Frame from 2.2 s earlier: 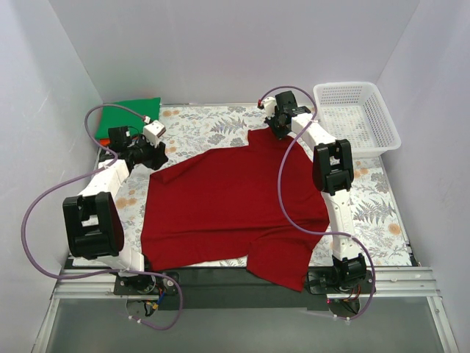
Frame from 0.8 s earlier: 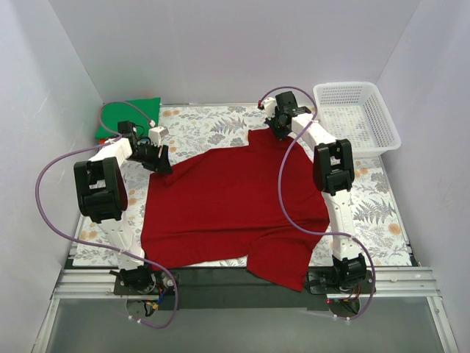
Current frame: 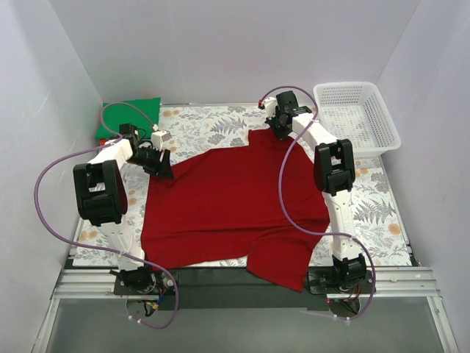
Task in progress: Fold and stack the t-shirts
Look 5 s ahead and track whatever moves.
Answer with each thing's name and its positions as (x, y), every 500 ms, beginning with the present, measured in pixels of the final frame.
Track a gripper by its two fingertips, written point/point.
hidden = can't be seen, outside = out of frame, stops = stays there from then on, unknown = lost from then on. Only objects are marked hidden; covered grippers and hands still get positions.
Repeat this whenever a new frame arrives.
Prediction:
red t-shirt: (240, 206) (240, 206) (241, 205) (241, 205) (241, 204) (242, 199) (242, 196) (242, 196) (241, 196) (240, 202) (239, 206)
robot's left gripper: (171, 179)/(178, 175) (172, 180)/(176, 178) (171, 176)/(178, 173) (175, 187)/(178, 186) (168, 163)/(168, 163) (163, 155)/(163, 155) (160, 143)/(160, 143) (159, 149)/(159, 149) stops
robot's right gripper: (279, 135)/(279, 135) (280, 134)/(280, 134) (282, 134)/(282, 134) (282, 134)/(282, 134) (286, 128)/(286, 128) (287, 114)/(287, 114) (288, 103)/(288, 103) (288, 115)/(288, 115) (289, 118)/(289, 118) (291, 128)/(291, 128) (290, 148)/(290, 148)

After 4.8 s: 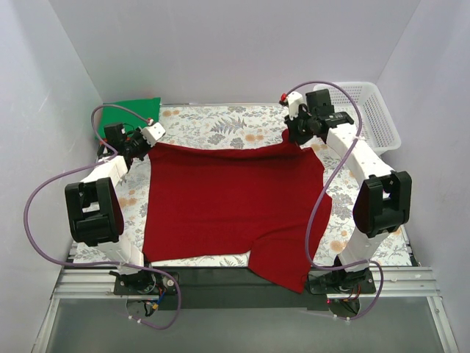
robot's left gripper: (155, 148)/(155, 148) (156, 152)/(156, 152) (157, 175)/(157, 175) (158, 187)/(158, 187) (155, 180)/(155, 180) (155, 190)/(159, 193) (178, 172)/(184, 176) (243, 157)/(250, 156) (269, 167)/(275, 165) (274, 170)/(274, 170) (265, 182)/(265, 182)
robot's right gripper: (290, 138)/(290, 138) (290, 155)/(290, 155) (291, 164)/(291, 164) (292, 171)/(292, 171) (294, 168)/(294, 168) (290, 178)/(292, 176) (286, 173)/(292, 168) (288, 185)/(291, 183) (285, 192)/(292, 189) (290, 191)/(290, 190) (295, 193)/(295, 193)

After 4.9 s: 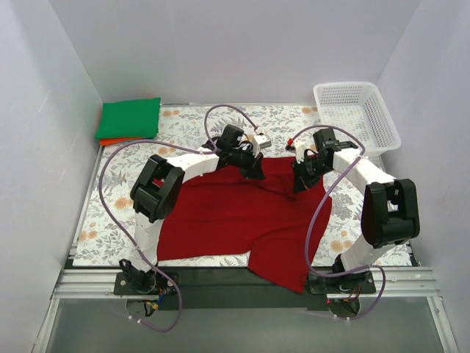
red t-shirt: (239, 213) (239, 213) (239, 213) (239, 210) (239, 191) (238, 187) stops
robot's left gripper: (267, 180)/(267, 180) (254, 201)/(256, 202) (233, 187)/(234, 188) (180, 173)/(181, 173) (176, 156)/(176, 155) (168, 156)/(173, 153) (167, 198)/(173, 196) (163, 215)/(169, 213) (157, 231)/(160, 231) (154, 237)/(158, 238) (153, 236)/(153, 236)
robot's right gripper: (294, 191)/(294, 191) (297, 200)/(299, 198) (294, 186)/(297, 183) (292, 174)/(297, 171) (289, 153)/(296, 149) (298, 153)/(307, 143) (306, 223)/(310, 214) (307, 223)/(309, 218) (307, 221)/(307, 221) (308, 221)/(308, 221) (311, 221)/(311, 221)

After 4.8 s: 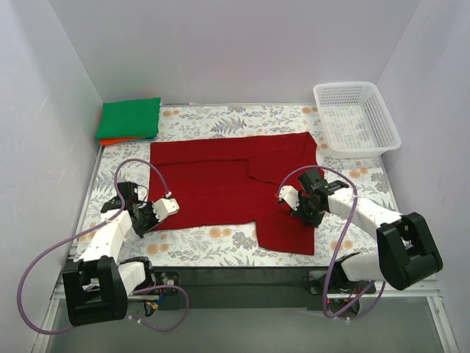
red t-shirt: (239, 187) (238, 183) (238, 178) (238, 171) (238, 169) (238, 169) (238, 168) (238, 168) (237, 168) (236, 168) (235, 176)
robot's left gripper: (154, 236)/(154, 236) (152, 220)/(152, 220) (153, 194)/(153, 194) (154, 182)/(154, 182) (155, 176)/(155, 176) (156, 175)/(156, 175) (156, 177)/(156, 177) (143, 186)/(150, 184) (151, 200)/(161, 192) (155, 198)/(155, 198) (148, 209)/(148, 209)
robot's right gripper: (309, 222)/(309, 222) (312, 211)/(312, 211) (309, 180)/(309, 180) (302, 162)/(302, 162) (303, 161)/(303, 161) (302, 160)/(302, 160) (300, 158)/(300, 158) (316, 163)/(322, 157) (315, 181)/(322, 176) (318, 187)/(318, 187) (322, 203)/(323, 203)

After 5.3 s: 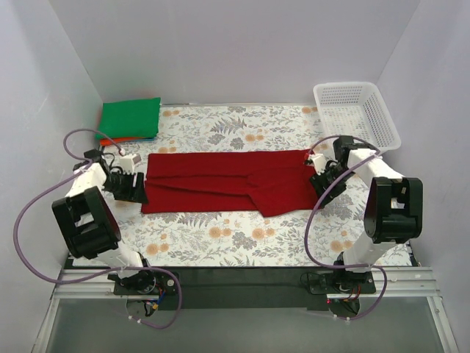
robot's left gripper: (143, 205)/(153, 198) (226, 213)/(232, 217) (248, 223)/(254, 227) (260, 224)/(265, 228) (265, 224)/(269, 228) (266, 225)/(269, 228) (265, 222)/(267, 225) (262, 215)/(262, 215) (265, 196)/(265, 196) (258, 169)/(258, 169) (255, 164)/(255, 164)
robot's right gripper: (320, 206)/(328, 200) (308, 200)/(312, 197) (307, 204)/(313, 201) (308, 205)/(311, 204) (308, 204)/(308, 204) (307, 203)/(307, 203) (307, 203)/(307, 203) (305, 196)/(305, 196) (302, 175)/(302, 175) (299, 162)/(299, 162) (297, 158)/(297, 158)

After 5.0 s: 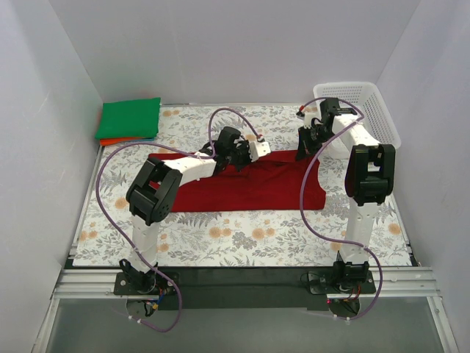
red t-shirt: (234, 181) (234, 181) (234, 181) (234, 181) (234, 181) (229, 185) (220, 194) (219, 195) (218, 193) (225, 180) (228, 176)
robot's left gripper: (255, 165)/(255, 165) (253, 167)/(253, 167) (253, 185)/(253, 185) (223, 168)/(228, 169) (198, 160)/(199, 160) (188, 175)/(188, 175) (195, 211)/(195, 211) (195, 205)/(195, 205) (194, 212)/(195, 212) (194, 213)/(195, 213) (201, 227)/(202, 227)
robot's right gripper: (297, 159)/(297, 159) (298, 162)/(298, 162) (300, 172)/(300, 172) (300, 165)/(307, 162) (288, 196)/(291, 194) (293, 184)/(295, 182) (280, 138)/(285, 134) (259, 162)/(261, 160) (257, 165)/(259, 164) (253, 145)/(257, 142) (259, 150)/(265, 145)

